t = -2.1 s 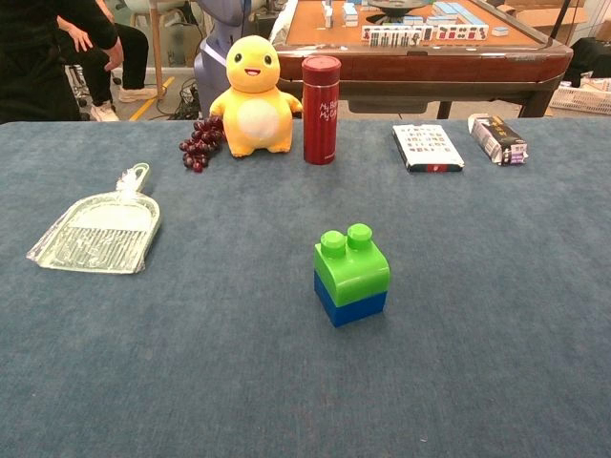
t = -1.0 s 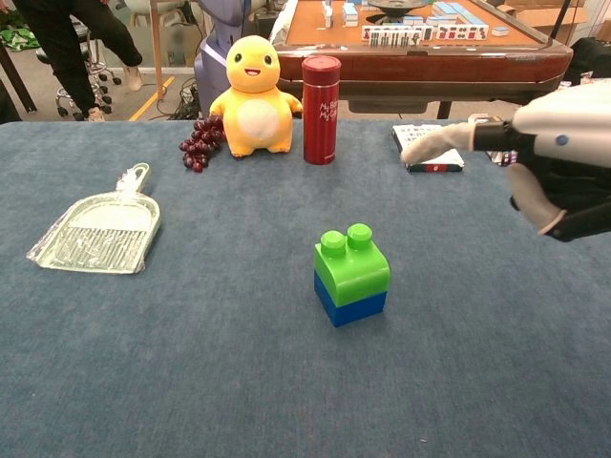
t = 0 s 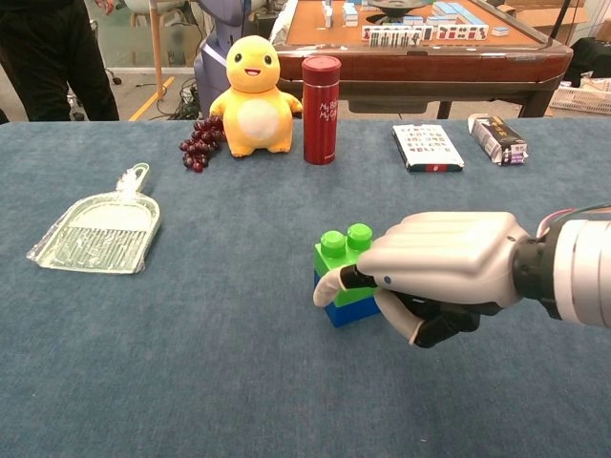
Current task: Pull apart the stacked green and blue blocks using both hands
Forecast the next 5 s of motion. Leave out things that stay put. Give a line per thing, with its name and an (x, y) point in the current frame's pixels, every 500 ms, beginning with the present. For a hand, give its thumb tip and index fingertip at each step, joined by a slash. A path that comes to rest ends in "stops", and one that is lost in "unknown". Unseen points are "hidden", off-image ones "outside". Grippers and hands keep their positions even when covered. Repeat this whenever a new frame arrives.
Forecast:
green block: (351, 265) (351, 265) (363, 258) (385, 244) (392, 239) stops
blue block: (349, 291) (349, 291) (361, 284) (384, 271) (390, 263) stops
right robot hand: (379, 293)/(319, 302) (370, 287)/(317, 294) (405, 284)/(353, 292) (453, 265)/(400, 274) (476, 242)/(423, 250) (489, 203)/(430, 213) (471, 174)/(408, 167) (440, 199)/(372, 145) (459, 233)/(375, 146) (442, 242)/(366, 171) (431, 256)/(371, 205)

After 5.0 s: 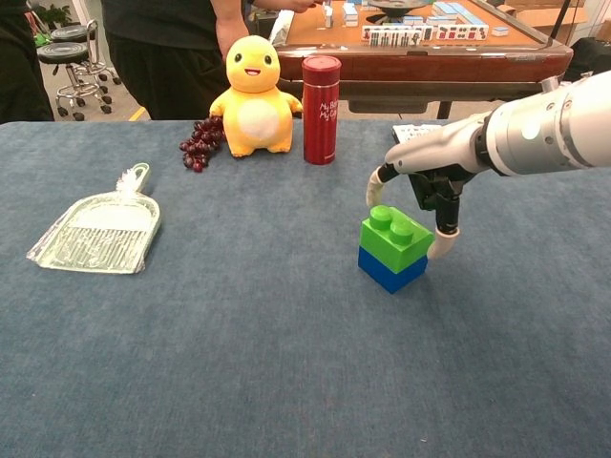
green block: (395, 239) (395, 239) (402, 242) (409, 213) (429, 126) (434, 31) (391, 3) (341, 10) (315, 18) (301, 22) (300, 30)
blue block: (393, 261) (393, 261) (399, 265) (406, 238) (421, 156) (420, 70) (374, 43) (324, 48) (299, 57) (285, 63) (282, 69)
left robot hand: outside outside outside outside outside outside outside (238, 44)/(241, 0) (246, 54)/(246, 5) (260, 72)/(254, 14) (265, 81)/(259, 21)
right robot hand: (431, 256)/(371, 205) (429, 256)/(380, 210) (431, 258)/(390, 212) (436, 230)/(399, 181) (460, 148)/(421, 87) (464, 55)/(426, 5) (414, 23)/(385, 0) (361, 24)/(337, 0) (334, 29)/(312, 0) (320, 32)/(300, 0) (322, 40)/(302, 0)

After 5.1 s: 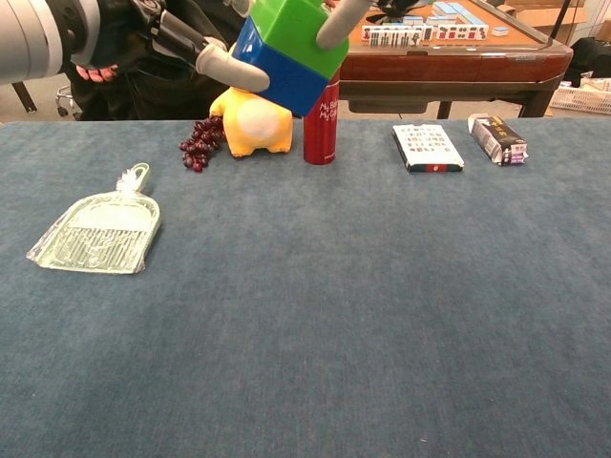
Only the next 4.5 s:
green block: (301, 32) (297, 28) (296, 21) (300, 17) (330, 23) (400, 112) (453, 213) (494, 289) (525, 304) (525, 304)
blue block: (282, 71) (280, 67) (280, 72) (272, 85) (255, 112) (258, 137) (257, 207) (281, 299) (320, 306) (309, 306)
left robot hand: (265, 82)/(260, 23) (266, 79)/(260, 23) (263, 90)/(260, 33) (256, 104)/(254, 47) (249, 127)/(250, 70) (251, 157)/(259, 95) (244, 169)/(257, 99) (162, 148)/(177, 57) (58, 121)/(73, 11) outside
right robot hand: (323, 42)/(303, 0) (316, 38)/(298, 0) (312, 32)/(297, 0) (316, 27)/(300, 0) (347, 34)/(329, 0) (418, 129)/(399, 80) (463, 189)/(439, 130) (503, 183)/(467, 111) (551, 171)/(510, 104) outside

